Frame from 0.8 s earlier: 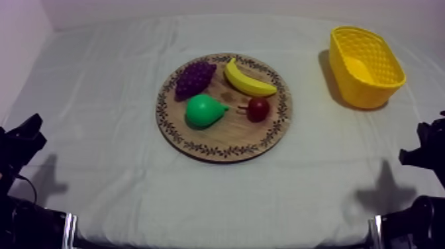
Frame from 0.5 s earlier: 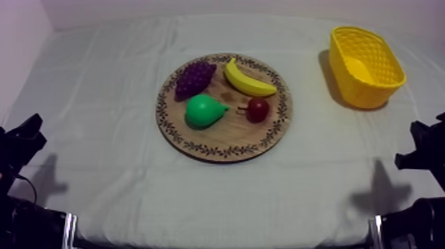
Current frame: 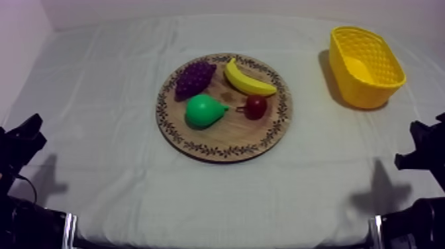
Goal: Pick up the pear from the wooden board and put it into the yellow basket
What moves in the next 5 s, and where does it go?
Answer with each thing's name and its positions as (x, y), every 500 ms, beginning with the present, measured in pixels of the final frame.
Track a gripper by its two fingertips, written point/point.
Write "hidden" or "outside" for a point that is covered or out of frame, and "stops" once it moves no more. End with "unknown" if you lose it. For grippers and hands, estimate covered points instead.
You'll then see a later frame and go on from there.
right gripper: (411, 127)/(416, 122) (413, 122)/(418, 116) (415, 116)/(420, 110) outside outside outside (314, 20)/(317, 14) (278, 45)/(280, 34) (241, 70)/(242, 53) (216, 99)/(218, 73) (206, 120)/(209, 89)

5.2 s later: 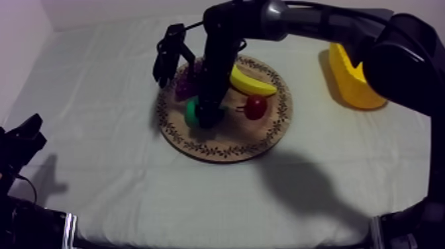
green pear: (204, 111) (204, 113) (221, 88) (273, 49) (349, 0) (386, 33) (379, 73) (365, 83) (361, 83) stops
right gripper: (204, 126)/(207, 94) (204, 129)/(206, 102) (220, 107)/(222, 78) outside outside (375, 41)/(391, 19) (371, 47)/(391, 15) (381, 33)/(386, 21) (416, 40)/(417, 32) outside (406, 130)/(411, 124)

